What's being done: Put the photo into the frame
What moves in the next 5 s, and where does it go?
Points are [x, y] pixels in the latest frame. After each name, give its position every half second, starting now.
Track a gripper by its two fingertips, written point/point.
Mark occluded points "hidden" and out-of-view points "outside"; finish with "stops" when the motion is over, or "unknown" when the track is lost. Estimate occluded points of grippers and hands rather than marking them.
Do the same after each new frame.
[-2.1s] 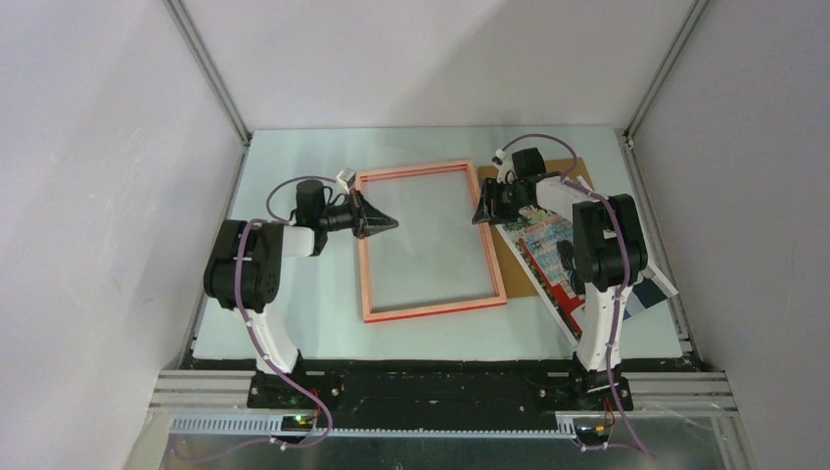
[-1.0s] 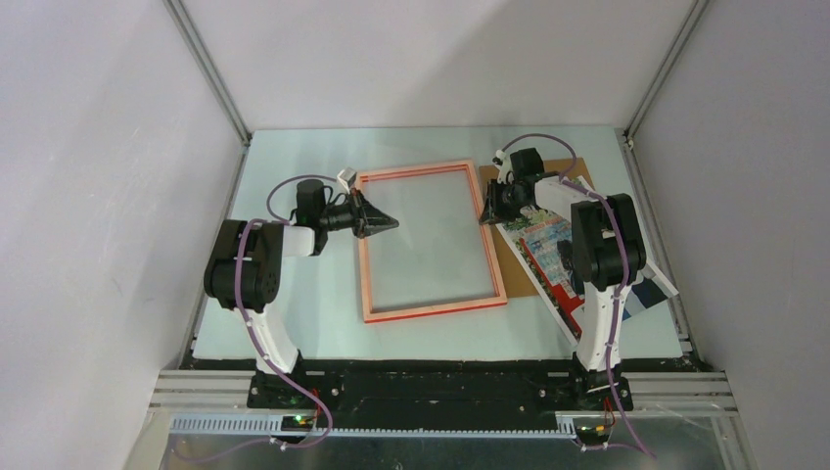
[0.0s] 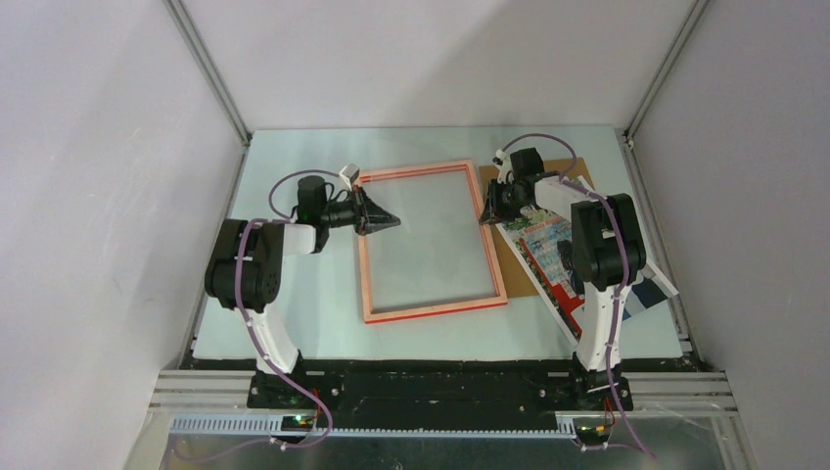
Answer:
clear glazing sheet: [427, 230] [427, 232] [428, 235] [427, 237] [424, 238] [420, 240] stops
robot's left gripper: [400, 221]/[400, 221] [400, 225]/[400, 225] [398, 235]/[398, 235] [397, 238]/[397, 238] [395, 240]/[395, 240] [392, 243]/[394, 241] [387, 251]/[393, 245] [383, 253]/[393, 244] [378, 253]/[392, 243] stops
robot's right gripper: [482, 222]/[487, 222] [483, 221]/[488, 222] [484, 221]/[489, 221] [483, 221]/[489, 221] [483, 221]/[489, 221] [477, 223]/[483, 223] [474, 224]/[481, 224] [472, 225]/[479, 225] [471, 225]/[478, 225] [465, 224]/[480, 224] [456, 221]/[475, 218]

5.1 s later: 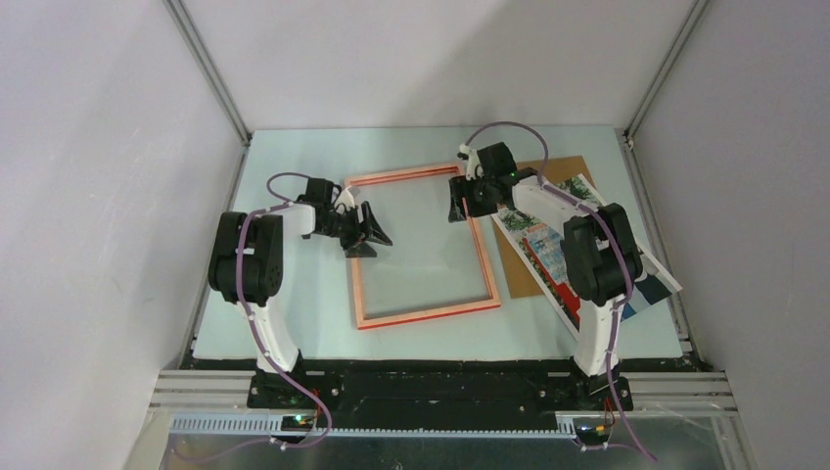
robot's left gripper: [376, 254]/[390, 243] [376, 254]/[390, 243] [376, 254]/[390, 243] [376, 254]/[390, 243] [375, 254]/[390, 243] [373, 254]/[389, 243] [365, 255]/[382, 245] [351, 254]/[370, 245] [341, 254]/[361, 246] [337, 244]/[358, 237] [332, 239]/[352, 232]
robot's right gripper: [450, 219]/[469, 215] [419, 213]/[437, 205] [410, 233]/[426, 224] [406, 238]/[423, 228] [407, 243]/[424, 233] [409, 242]/[425, 233] [410, 242]/[426, 233] [410, 242]/[426, 232] [410, 242]/[427, 232] [423, 223]/[444, 211] [464, 233]/[486, 226]

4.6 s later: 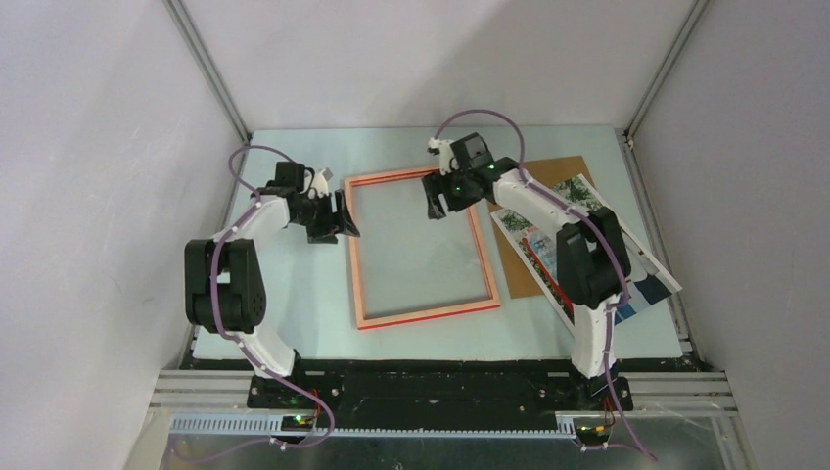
orange wooden picture frame: [416, 243] [416, 243] [415, 243] [401, 245] [382, 240] stops
clear glazing sheet: [416, 243] [416, 243] [415, 243] [401, 245] [382, 240] stops
robot's left gripper: [337, 241]/[358, 234] [330, 239]/[350, 231] [318, 236]/[336, 226] [314, 243]/[333, 234] [299, 249]/[321, 241] [289, 237]/[315, 230] [317, 230]/[346, 229] [372, 236]/[398, 243] [380, 238]/[404, 246] [386, 233]/[410, 240] [391, 233]/[415, 239]
robot's right gripper: [431, 216]/[453, 205] [466, 240]/[487, 233] [467, 257]/[487, 250] [453, 270]/[471, 263] [429, 259]/[447, 253] [451, 235]/[474, 227] [539, 216]/[569, 214] [593, 229]/[625, 231] [607, 229]/[638, 231] [612, 232]/[642, 235] [611, 234]/[640, 238]

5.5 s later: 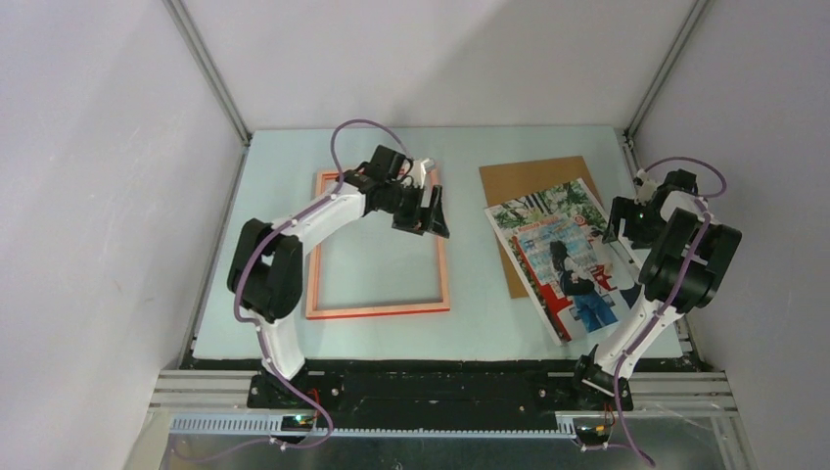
colour photo print: [571, 257] [553, 257] [536, 253] [531, 251] [529, 251] [529, 248] [529, 250] [530, 253] [532, 252] [535, 251] [537, 259]
brown backing board: [549, 225] [543, 223] [529, 220] [526, 217] [524, 217] stops
robot's left gripper: [425, 233]/[448, 235] [464, 250]/[490, 248] [466, 260]/[492, 257] [464, 247]/[490, 245] [463, 225]/[489, 221] [469, 222]/[492, 216] [467, 228]/[489, 222] [466, 234]/[487, 227] [470, 230]/[491, 223] [476, 230]/[497, 224] [472, 249]/[493, 238]
robot's right gripper: [604, 241]/[630, 247] [589, 247]/[614, 254] [571, 250]/[595, 256] [566, 251]/[589, 255] stops

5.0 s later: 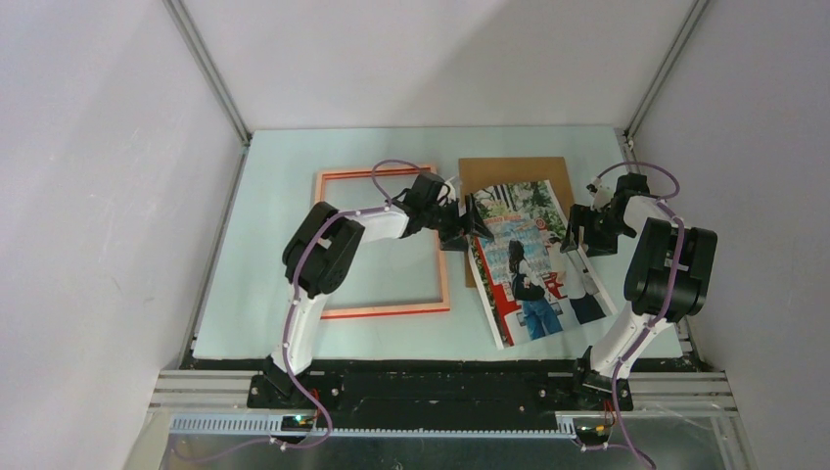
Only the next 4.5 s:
colour photo print: [537, 260] [537, 257] [536, 253] [533, 251] [531, 252] [530, 252] [524, 247] [510, 238] [493, 228] [464, 211]
robot's left gripper: [472, 249]/[493, 238] [477, 244]/[497, 232] [483, 238]/[500, 228] [482, 231]/[499, 220] [481, 227]/[498, 216] [481, 230]/[488, 226] [482, 222]/[482, 222] [471, 215]/[471, 215] [457, 200]/[457, 200] [435, 182]/[435, 182]
robot's right gripper: [561, 250]/[585, 254] [561, 250]/[585, 254] [558, 249]/[582, 254] [558, 250]/[582, 254] [557, 250]/[581, 254] [556, 251]/[581, 254] [556, 241]/[582, 244] [537, 225]/[569, 220] [495, 220]/[527, 208] [465, 201]/[496, 187]

